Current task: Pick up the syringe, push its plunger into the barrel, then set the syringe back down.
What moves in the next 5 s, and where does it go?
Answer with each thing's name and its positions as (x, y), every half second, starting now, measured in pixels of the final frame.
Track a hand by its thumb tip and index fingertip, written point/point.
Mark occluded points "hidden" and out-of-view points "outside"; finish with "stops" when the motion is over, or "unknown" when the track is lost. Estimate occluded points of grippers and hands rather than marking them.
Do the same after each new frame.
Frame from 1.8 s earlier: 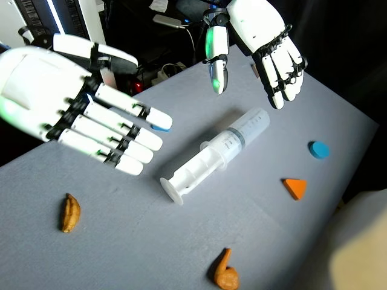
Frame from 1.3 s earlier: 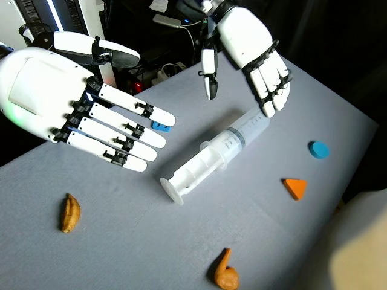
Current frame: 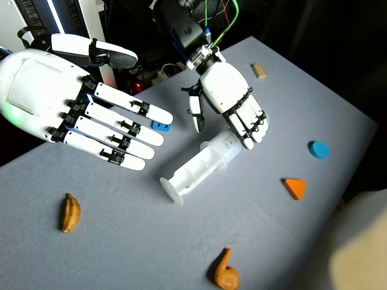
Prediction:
large translucent plastic syringe: (218, 153) (218, 153) (218, 153) (218, 153) (218, 153) (217, 154) (214, 155) (216, 151) (217, 147) (217, 143) (213, 143)
left robot hand: (137, 60)/(172, 120) (137, 60)/(172, 120) (137, 60)/(172, 120) (137, 60)/(172, 120) (137, 60)/(172, 120) (136, 60)/(172, 120) (135, 65)/(168, 126) (131, 86)/(150, 157) (126, 107)/(133, 187) (126, 126)/(122, 211) (140, 132)/(138, 209)
right robot hand: (200, 132)/(251, 149) (202, 139)/(252, 155) (203, 144)/(253, 161) (204, 146)/(254, 162) (205, 146)/(253, 163) (205, 145)/(246, 161) (203, 146)/(236, 158) (206, 139)/(239, 157) (209, 133)/(242, 157) (211, 128)/(244, 157) (208, 127)/(238, 157)

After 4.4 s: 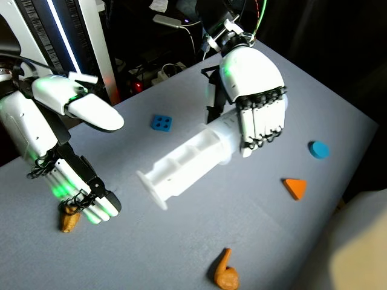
large translucent plastic syringe: (218, 143) (214, 143) (214, 142) (218, 141) (224, 138) (236, 133) (245, 129) (250, 125) (242, 127) (228, 139) (221, 146)
left robot hand: (123, 124)/(119, 211) (137, 131)/(135, 210) (151, 130)/(150, 205) (164, 123)/(161, 199) (175, 111)/(172, 190) (197, 100)/(196, 177) (216, 93)/(217, 166) (224, 82)/(228, 155) (203, 81)/(211, 156) (179, 82)/(193, 169) (171, 91)/(186, 180)
right robot hand: (212, 128)/(245, 156) (209, 127)/(239, 157) (209, 128)/(238, 157) (212, 129)/(243, 156) (215, 127)/(247, 155) (219, 126)/(251, 154) (221, 125)/(254, 153) (222, 124)/(254, 153) (213, 129)/(243, 158) (201, 140)/(227, 168) (196, 146)/(221, 173)

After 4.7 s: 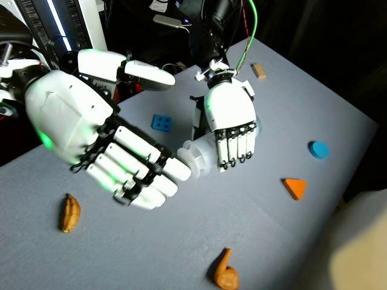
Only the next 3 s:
large translucent plastic syringe: (223, 144) (221, 147) (219, 149) (217, 152) stops
left robot hand: (175, 82)/(190, 175) (168, 97)/(182, 184) (162, 113)/(174, 192) (155, 128)/(166, 201) (152, 133)/(161, 196) (149, 138)/(156, 192) (146, 143)/(152, 188)
right robot hand: (197, 145)/(222, 172) (195, 147)/(221, 175) (194, 150)/(219, 178) (193, 152)/(218, 181) (201, 143)/(230, 166) (208, 135)/(241, 151) (215, 127)/(251, 139)

